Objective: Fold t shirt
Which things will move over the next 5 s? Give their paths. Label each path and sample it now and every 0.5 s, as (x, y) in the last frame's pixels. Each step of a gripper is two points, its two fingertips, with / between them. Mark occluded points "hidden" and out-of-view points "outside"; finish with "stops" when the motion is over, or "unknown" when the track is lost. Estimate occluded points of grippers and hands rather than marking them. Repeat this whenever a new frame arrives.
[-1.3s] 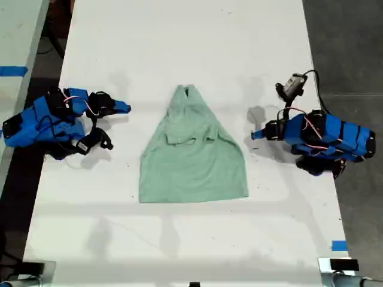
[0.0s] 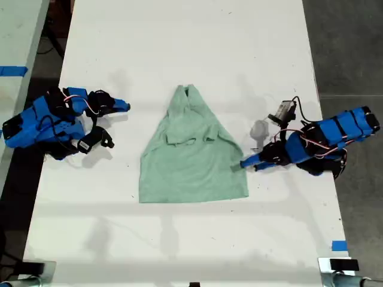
green t-shirt: (192, 154) (192, 154) (193, 155) (193, 155) (193, 155) (193, 155) (193, 155) (193, 156) (184, 158) (179, 158) (179, 158)
robot's right gripper: (256, 170)/(246, 166) (251, 180)/(242, 179) (249, 180)/(248, 180) (228, 180)/(228, 180) (229, 176)/(219, 176) (246, 172)/(235, 170) (244, 173)/(238, 172) (239, 173)/(238, 173) (207, 179)/(206, 179) (190, 184)/(180, 188) (235, 153)/(222, 152)

